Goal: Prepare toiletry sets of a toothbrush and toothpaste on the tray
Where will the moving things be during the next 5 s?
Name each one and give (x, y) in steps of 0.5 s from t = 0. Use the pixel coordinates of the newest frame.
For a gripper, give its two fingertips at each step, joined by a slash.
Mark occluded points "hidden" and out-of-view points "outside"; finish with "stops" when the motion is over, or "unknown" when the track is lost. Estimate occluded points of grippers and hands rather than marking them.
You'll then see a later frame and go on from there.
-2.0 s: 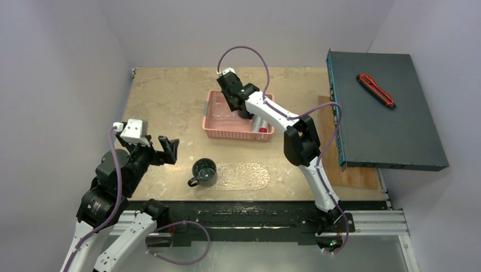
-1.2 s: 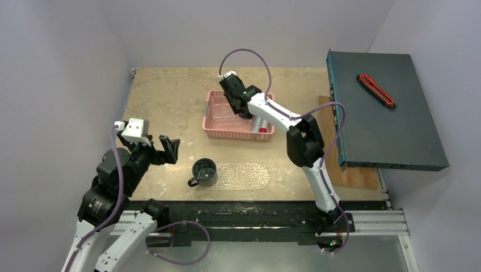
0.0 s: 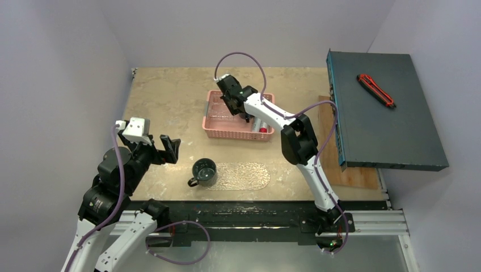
dark blue mug: (245, 111) hidden hidden hidden (261, 159) (260, 168) stops
robot's right gripper: (238, 109)/(238, 109) (239, 109)/(239, 109) (237, 103)/(237, 103) (243, 131)/(243, 131) (256, 163)/(256, 163) (254, 169)/(254, 169) (253, 174)/(253, 174) (252, 175)/(252, 175) (249, 179)/(254, 175) (244, 165)/(252, 159) (226, 135)/(236, 129)

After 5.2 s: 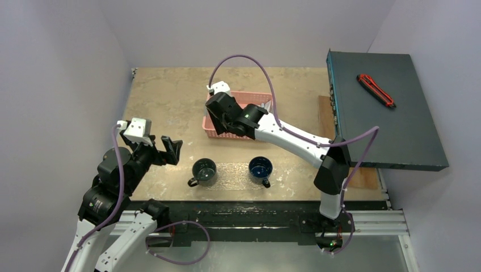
clear plastic holder: hidden hidden (223, 112) (223, 112) (223, 112) (223, 112) (224, 109) (226, 104) (234, 108) (238, 125) (237, 141)
robot's right gripper: (220, 124)/(231, 120) (212, 109)/(224, 108) (217, 106)/(227, 106) (217, 104)/(227, 105) (218, 106)/(226, 107) (221, 106)/(223, 106) (223, 106)/(223, 106) (227, 96)/(227, 96) (238, 99)/(238, 99) (238, 122)/(238, 122) (237, 138)/(237, 138)

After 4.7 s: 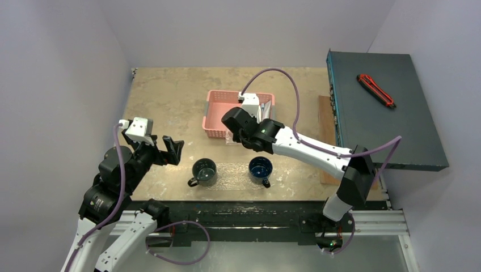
clear plastic holder: (238, 135) (236, 145) (234, 156) (233, 164) (232, 170) stops
robot's right gripper: (239, 131)/(240, 131) (237, 144)/(237, 144) (235, 153)/(236, 153) (234, 165)/(234, 165) (234, 173)/(234, 173) (233, 173)/(233, 173) (232, 173)/(232, 173) (231, 171)/(237, 171) (232, 147)/(240, 147) (243, 127)/(251, 127) (253, 120)/(261, 120)

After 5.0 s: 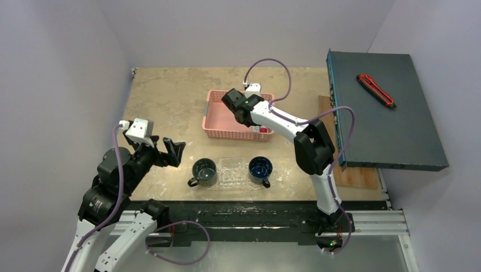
white toothpaste tube with red cap: (265, 117) (265, 117) (265, 117) (265, 117) (265, 100) (251, 111) (238, 117) (226, 123) (216, 128) (215, 133) (215, 137)
robot's left gripper: (159, 136)/(184, 142) (160, 136)/(185, 143) (161, 136)/(186, 143) (161, 136)/(186, 142) (161, 136)/(186, 142) (172, 137)/(195, 146) (195, 144)/(210, 154) (212, 147)/(222, 155) (219, 147)/(226, 152) (223, 146)/(225, 148) (224, 149)/(225, 151)
robot's right gripper: (254, 120)/(261, 120) (261, 117)/(268, 118) (263, 117)/(270, 118) (266, 118)/(267, 118) (268, 99)/(269, 99) (251, 110)/(251, 110) (241, 118)/(241, 118) (228, 125)/(228, 125) (216, 131)/(216, 131) (212, 131)/(213, 131) (211, 130)/(216, 131)

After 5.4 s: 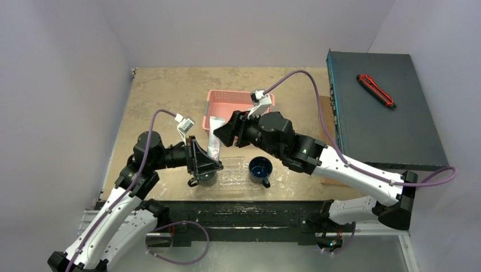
white toothpaste tube with red cap: (215, 141) (216, 161) (218, 182) (218, 189) (219, 193) (219, 195) (218, 195) (223, 185) (232, 169) (236, 156) (234, 157)
robot's left gripper: (221, 163)/(222, 166) (216, 182)/(216, 186) (214, 205)/(211, 210) (214, 211)/(212, 216) (214, 212)/(211, 218) (216, 201)/(212, 217) (219, 203)/(218, 207) (215, 181)/(218, 197) (202, 160)/(214, 176) (189, 141)/(206, 152) (184, 139)/(203, 148)
robot's right gripper: (215, 131)/(227, 128) (226, 145)/(236, 136) (227, 166)/(232, 152) (225, 183)/(225, 174) (227, 187)/(227, 187) (225, 188)/(225, 187) (224, 187)/(224, 187) (228, 183)/(228, 183) (237, 161)/(237, 161) (238, 153)/(238, 152) (236, 155)/(236, 155)

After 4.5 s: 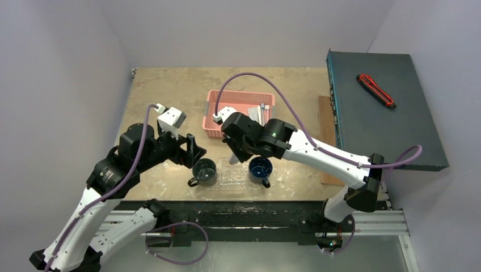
white toothpaste tube with red cap: (235, 156) (234, 157) (233, 158) (230, 159) (228, 160) stops
robot's left gripper: (188, 140)/(206, 150) (184, 139)/(202, 148) (182, 140)/(201, 149) (177, 140)/(196, 149) stops
robot's right gripper: (238, 153)/(238, 152) (236, 156)/(236, 155) (234, 157)/(234, 157) (230, 157)/(230, 157) (228, 159)/(228, 159) (227, 159)/(227, 159) (226, 159)/(226, 158) (225, 159)/(226, 159) (222, 161)/(227, 157) (218, 145)/(227, 139) (230, 118)/(242, 113)

